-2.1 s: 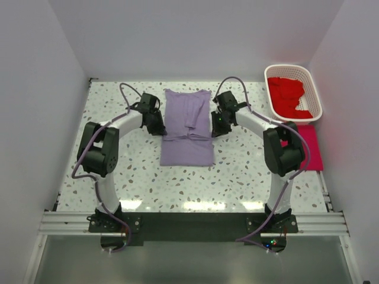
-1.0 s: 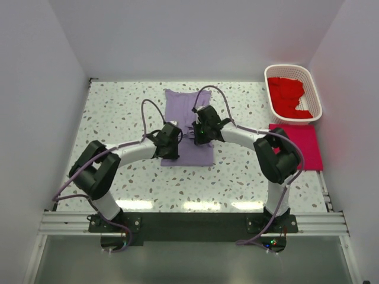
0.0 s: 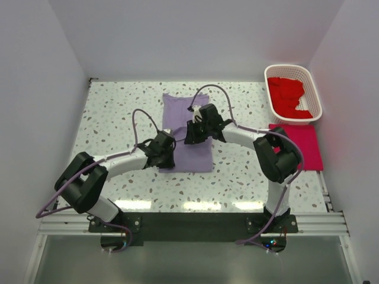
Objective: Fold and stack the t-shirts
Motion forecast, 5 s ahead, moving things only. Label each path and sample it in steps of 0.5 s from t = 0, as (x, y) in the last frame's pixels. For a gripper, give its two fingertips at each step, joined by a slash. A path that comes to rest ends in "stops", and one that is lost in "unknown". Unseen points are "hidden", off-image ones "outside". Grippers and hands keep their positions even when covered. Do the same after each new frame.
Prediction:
robot's left gripper: (171, 165)/(174, 165) (172, 166)/(175, 166) (170, 161)/(174, 160) (173, 131)/(175, 130) (168, 136)/(171, 134) (168, 157)/(172, 155) (161, 170)/(164, 168) (157, 169)/(167, 166) (160, 173)/(168, 173) (163, 173)/(168, 173) (167, 173)/(167, 173)
robot's right gripper: (185, 142)/(187, 142) (176, 137)/(178, 136) (186, 115)/(190, 114) (196, 126)/(199, 127) (204, 127)/(207, 129) (196, 157)/(199, 158) (206, 167)/(208, 169) (206, 162)/(215, 162) (216, 172)/(227, 171) (214, 173)/(225, 171) (213, 172)/(222, 170)

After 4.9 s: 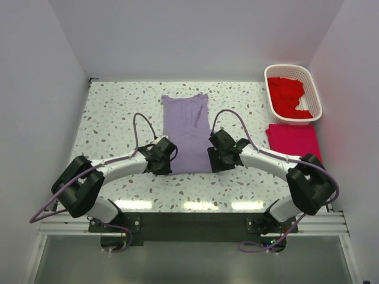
purple t-shirt: (188, 135) (188, 135) (188, 136) (188, 137) (190, 168) (190, 168) (189, 161) (189, 157) (189, 154) stops
robot's left gripper: (167, 173)/(167, 173) (168, 174)/(168, 174) (168, 174)/(168, 174) (168, 175)/(168, 175) (167, 206)/(167, 206) (169, 188)/(169, 188) (159, 153)/(159, 153) (165, 136)/(165, 136) (162, 135)/(166, 134) (166, 133)/(172, 131) (174, 131)/(176, 131)
robot's right gripper: (213, 171)/(222, 169) (213, 173)/(219, 172) (213, 172)/(220, 171) (216, 171)/(217, 171) (217, 205)/(217, 205) (215, 186)/(215, 186) (215, 153)/(215, 153) (214, 136)/(214, 136) (207, 135)/(214, 135) (198, 128)/(207, 127) (199, 127)/(204, 130)

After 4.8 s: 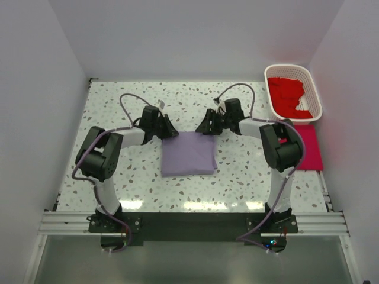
robot's left gripper: (176, 133)/(178, 133) (170, 128)/(175, 125) (177, 157)/(180, 157) (170, 174)/(173, 173) (155, 164)/(163, 161) (150, 165)/(160, 163) (151, 162)/(162, 160) (189, 158)/(200, 164) (214, 168)/(219, 175) (210, 169)/(213, 174) (208, 170)/(208, 170)
robot's right gripper: (196, 130)/(202, 132) (203, 123)/(208, 126) (197, 155)/(201, 158) (206, 158)/(211, 161) (177, 173)/(182, 176) (180, 150)/(185, 151) (199, 143)/(204, 146) (225, 131)/(242, 134) (241, 150)/(262, 153) (239, 153)/(259, 157) (230, 151)/(248, 157)

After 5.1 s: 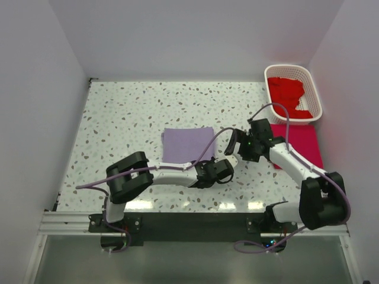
purple t-shirt: (189, 151) (190, 151) (190, 151) (197, 154) (221, 153) (250, 145) (275, 138) (283, 136) (285, 141) (287, 145) (292, 146)
robot's left gripper: (208, 170)/(208, 170) (210, 166)/(210, 166) (208, 168)/(208, 168) (201, 161)/(210, 168) (136, 127)/(157, 126) (122, 144)/(143, 140) (120, 143)/(141, 139) (120, 144)/(141, 140) (121, 145)/(141, 142) stops
robot's right gripper: (225, 152)/(242, 158) (207, 154)/(219, 159) (205, 158)/(207, 158) (213, 158)/(213, 158) (244, 150)/(244, 150) (268, 136)/(268, 136) (294, 131)/(294, 131) (306, 131)/(306, 131) (308, 145)/(308, 145) (313, 147)/(313, 147) (320, 148)/(320, 148)

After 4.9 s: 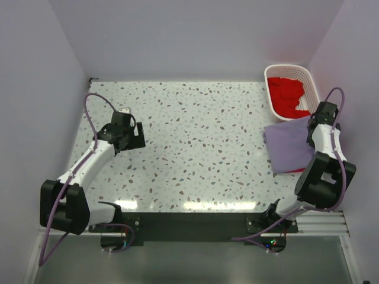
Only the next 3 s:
purple t-shirt: (291, 146) (295, 146) (297, 147) (299, 149) stops
robot's left gripper: (122, 147)/(142, 143) (123, 148)/(142, 144) (124, 148)/(143, 144) (124, 148)/(143, 144) (123, 145)/(142, 141) (111, 136)/(132, 130) (85, 144)/(106, 133)
robot's right gripper: (319, 147)/(319, 147) (323, 148)/(323, 148) (326, 150)/(326, 150) (327, 150)/(340, 153) (329, 131)/(348, 146) (306, 124)/(329, 140) (286, 145)/(310, 156)

